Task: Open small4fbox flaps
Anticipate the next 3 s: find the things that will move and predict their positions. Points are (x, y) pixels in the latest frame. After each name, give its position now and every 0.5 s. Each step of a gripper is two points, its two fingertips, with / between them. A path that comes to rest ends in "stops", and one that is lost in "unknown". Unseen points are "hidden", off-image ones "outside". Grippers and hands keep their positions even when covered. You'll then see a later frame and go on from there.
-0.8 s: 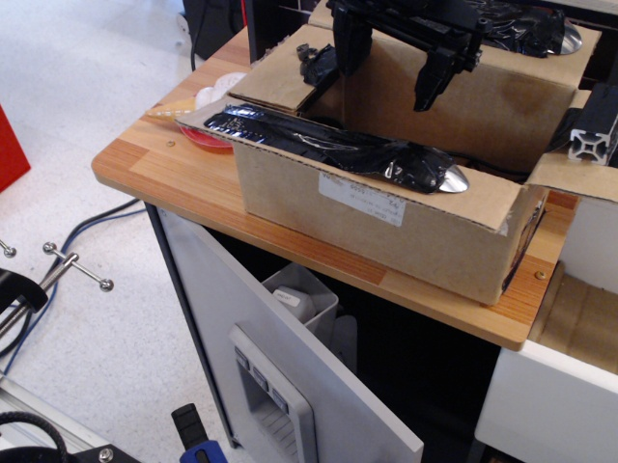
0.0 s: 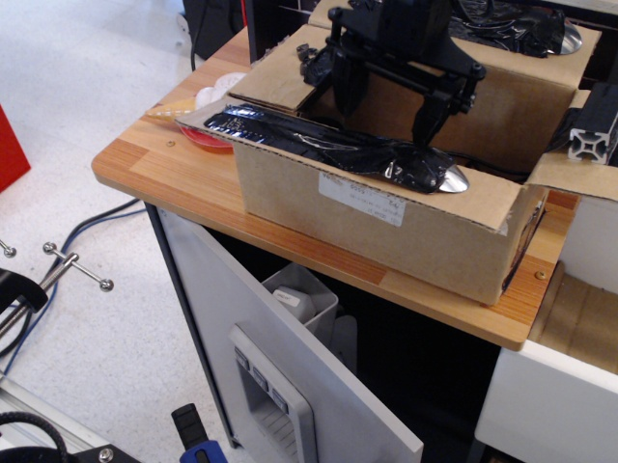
small cardboard box flap: (288, 68) (288, 68) (288, 65) (283, 50) (256, 37) (235, 38) (232, 57)
black robot gripper: (346, 115)/(419, 149) (327, 145)/(399, 180) (312, 140)/(380, 179) (304, 108)/(362, 150) (271, 89)/(325, 118) (255, 83)/(286, 100) (253, 83)/(266, 111)

